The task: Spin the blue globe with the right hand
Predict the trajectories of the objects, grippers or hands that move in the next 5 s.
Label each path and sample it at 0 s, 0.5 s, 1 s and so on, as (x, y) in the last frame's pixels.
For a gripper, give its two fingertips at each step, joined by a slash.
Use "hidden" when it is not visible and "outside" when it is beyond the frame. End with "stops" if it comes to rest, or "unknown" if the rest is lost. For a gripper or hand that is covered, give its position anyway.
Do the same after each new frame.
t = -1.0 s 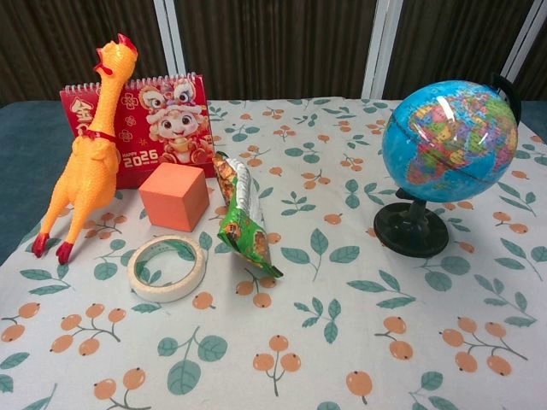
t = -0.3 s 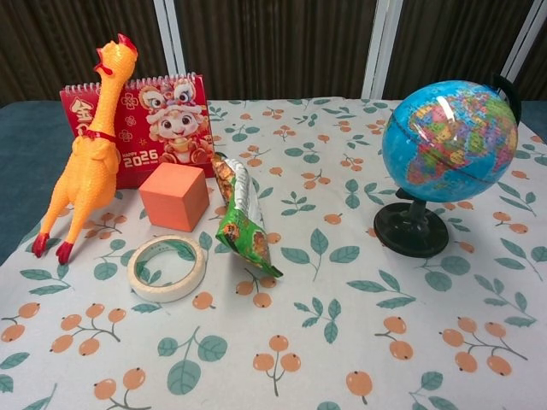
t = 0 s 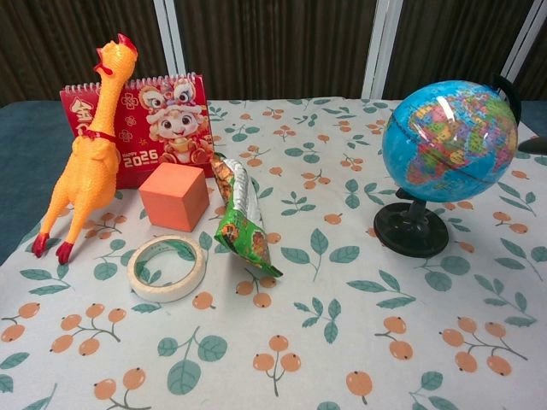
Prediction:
blue globe on black stand: (445, 157) (445, 157) (445, 155) (441, 151) (442, 153) (445, 157) (445, 157) (445, 157) (445, 157) (432, 149) (435, 152)
right gripper: (518, 147)/(534, 0) (429, 146)/(425, 11) (454, 140)/(453, 15) (478, 148)/(477, 25) (502, 158)/(498, 43) (524, 159)/(514, 40) (511, 148)/(496, 11) (456, 138)/(444, 3) (455, 131)/(452, 7) (481, 145)/(478, 27) (499, 153)/(497, 44)

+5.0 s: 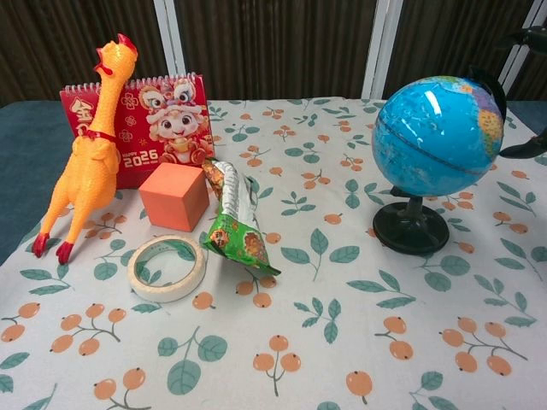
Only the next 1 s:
blue globe on black stand: (435, 152) (445, 157) (445, 157)
right gripper: (499, 153)/(497, 44) (511, 158)/(503, 52) outside

